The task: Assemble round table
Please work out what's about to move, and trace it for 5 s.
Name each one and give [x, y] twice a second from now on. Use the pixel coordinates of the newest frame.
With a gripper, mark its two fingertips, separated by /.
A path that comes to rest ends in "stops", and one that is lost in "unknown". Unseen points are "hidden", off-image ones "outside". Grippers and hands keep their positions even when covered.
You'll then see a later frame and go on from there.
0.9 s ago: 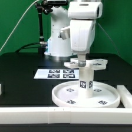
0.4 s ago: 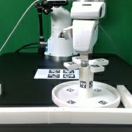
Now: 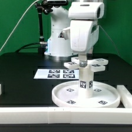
gripper: [84, 66]/[88, 60] [84, 66]/[87, 62] [83, 66]/[88, 62] [80, 65]/[93, 62] [79, 64]/[94, 63] [79, 64]/[94, 64] [81, 63]/[94, 65] [83, 63]/[91, 65] [85, 63]/[89, 66] [89, 63]/[85, 66] [93, 63]/[83, 66]

